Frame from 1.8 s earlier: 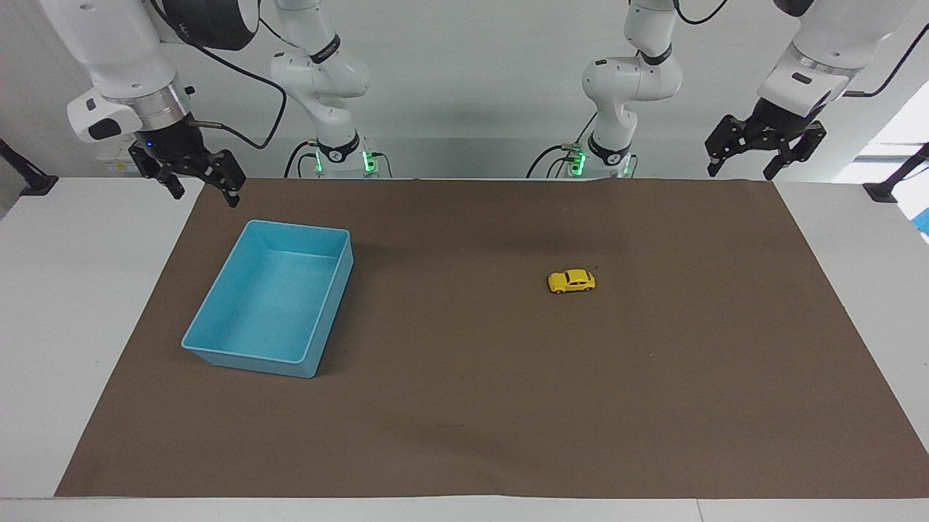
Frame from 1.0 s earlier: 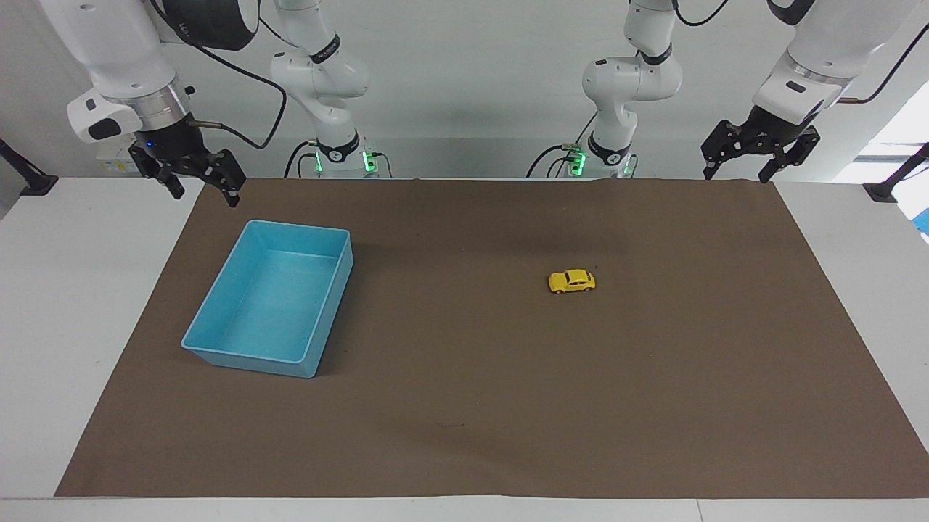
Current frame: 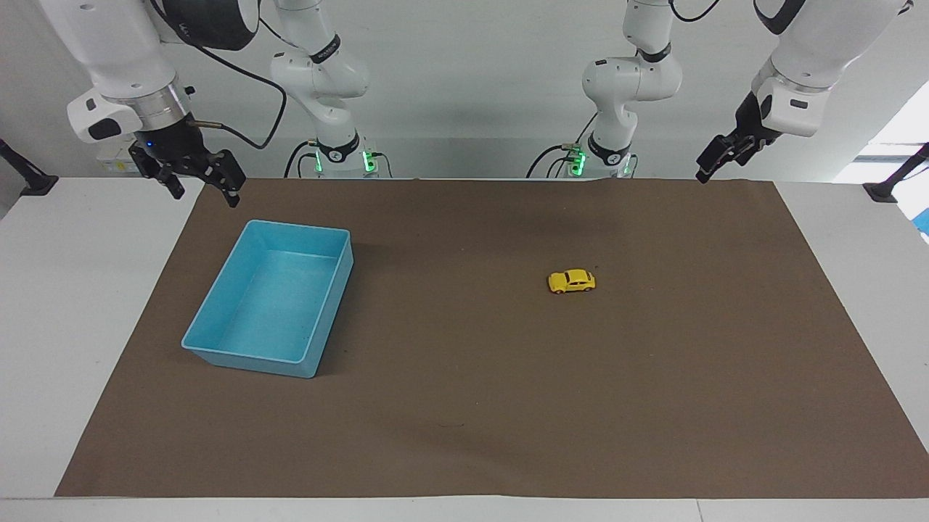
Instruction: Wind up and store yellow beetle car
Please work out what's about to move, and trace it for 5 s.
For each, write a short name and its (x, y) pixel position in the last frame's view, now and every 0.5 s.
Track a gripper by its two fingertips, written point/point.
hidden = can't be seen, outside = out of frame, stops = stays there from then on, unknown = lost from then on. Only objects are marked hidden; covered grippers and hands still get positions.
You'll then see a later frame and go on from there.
yellow beetle toy car: (572, 281) (572, 281) (572, 281) (572, 281) (572, 281) (572, 281) (572, 281) (573, 282) (586, 281) (599, 279) (603, 278)
robot's left gripper: (704, 179)/(740, 162) (702, 196)/(713, 162) (698, 230)/(683, 194) (660, 256)/(640, 223) (615, 282)/(596, 250) (593, 291)/(574, 260) (588, 295)/(569, 265) (580, 290)/(572, 276) (589, 288)/(582, 275) (610, 286)/(602, 273) (612, 286)/(604, 272)

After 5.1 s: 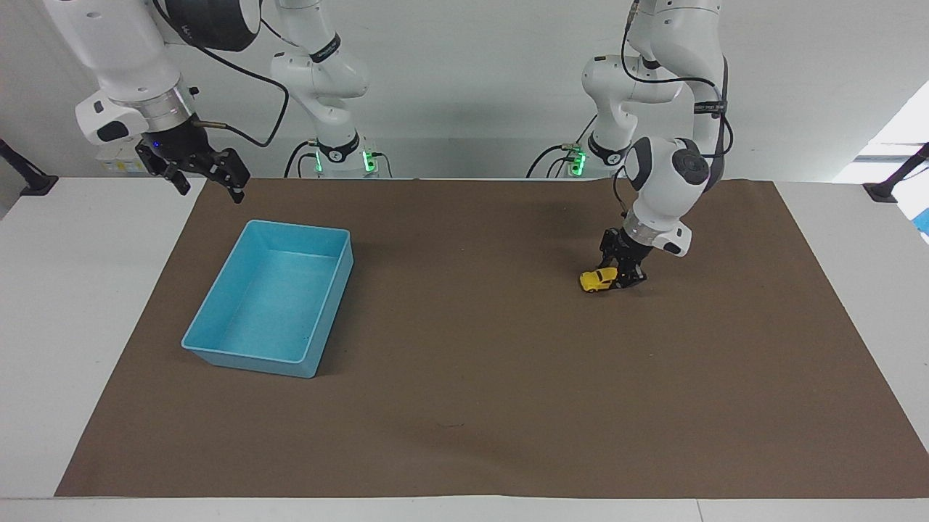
yellow beetle toy car: (602, 278) (542, 288) (428, 304) (362, 315) (363, 315) (363, 315) (363, 315) (364, 314) (367, 304) (365, 280) (343, 265)
robot's left gripper: (613, 288)/(604, 271) (626, 292)/(605, 259) (625, 293)/(604, 260) (635, 295)/(614, 262) (642, 288)/(634, 254) (651, 275)/(659, 245) (659, 248)/(688, 232) (682, 210)/(726, 209) (712, 177)/(761, 178) (709, 176)/(759, 177) (714, 170)/(764, 171)
robot's right gripper: (187, 191)/(237, 199) (196, 188)/(245, 199) (232, 186)/(268, 209) (272, 205)/(292, 236) (329, 238)/(335, 273) (353, 267)/(351, 303) (362, 289)/(362, 323) (365, 296)/(367, 324) (371, 301)/(373, 318) (370, 279)/(373, 296) (345, 251)/(353, 267)

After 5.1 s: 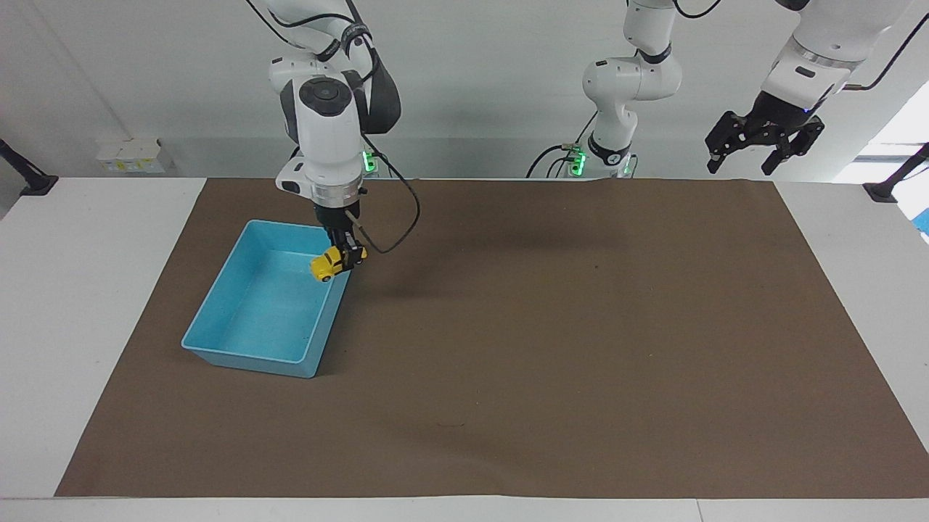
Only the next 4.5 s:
yellow beetle toy car: (335, 261) (309, 264) (277, 270) (268, 278) (285, 287) (291, 291) stops
robot's right gripper: (337, 252)/(347, 268) (311, 253)/(327, 265) (270, 257)/(289, 265) (264, 269)/(284, 273) (280, 281)/(299, 284) (281, 284)/(305, 288) (260, 272)/(298, 278) (226, 237)/(270, 246) (210, 196)/(256, 205) (198, 170)/(247, 180)

